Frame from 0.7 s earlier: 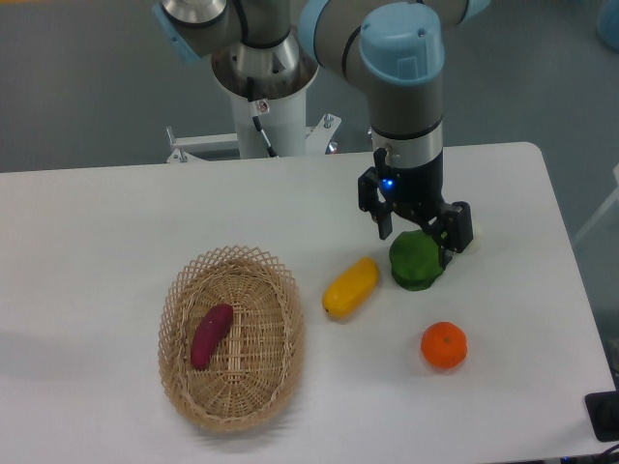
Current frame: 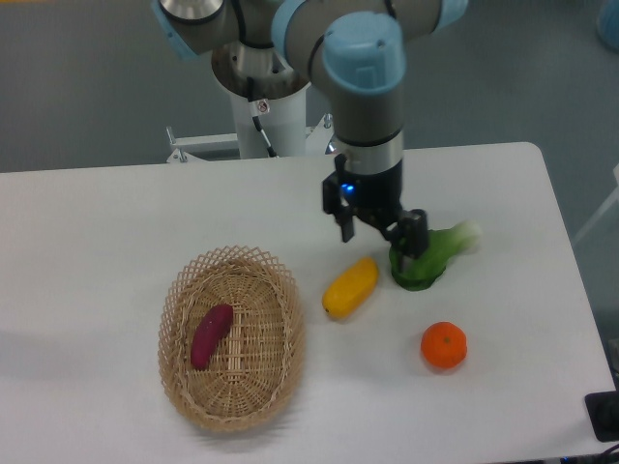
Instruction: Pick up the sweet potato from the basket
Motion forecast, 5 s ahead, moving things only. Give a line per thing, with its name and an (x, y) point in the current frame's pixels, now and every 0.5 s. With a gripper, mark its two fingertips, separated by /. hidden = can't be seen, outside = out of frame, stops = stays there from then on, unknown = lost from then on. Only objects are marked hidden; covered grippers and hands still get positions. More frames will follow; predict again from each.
gripper: (406, 266)/(356, 238) (315, 287)/(261, 266) (253, 313)/(204, 291) (234, 329)/(190, 304) (236, 332)/(192, 307) (242, 335)/(199, 311) (240, 335)/(200, 313) (240, 332)/(198, 309) (235, 332)/(200, 313) (232, 331)/(204, 316) (228, 329)/(210, 319)

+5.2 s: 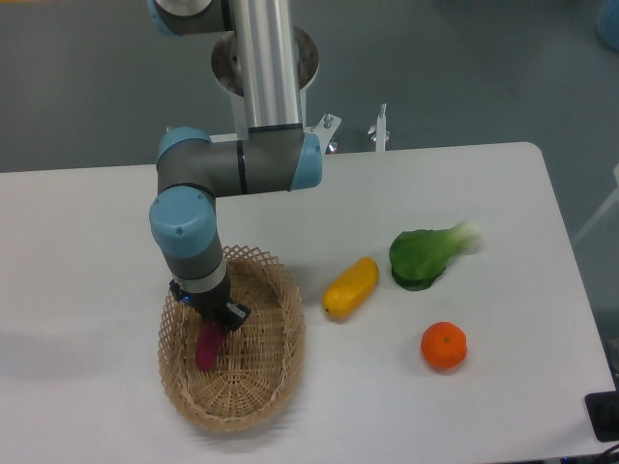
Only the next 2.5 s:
purple sweet potato: (211, 336) (231, 336) (324, 315) (362, 301) (400, 287) (429, 276)
gripper: (227, 328)/(211, 319) (243, 327)/(226, 318) (340, 304)/(322, 296) (429, 277)/(409, 269) (449, 266)/(429, 258) (445, 267)/(426, 259)

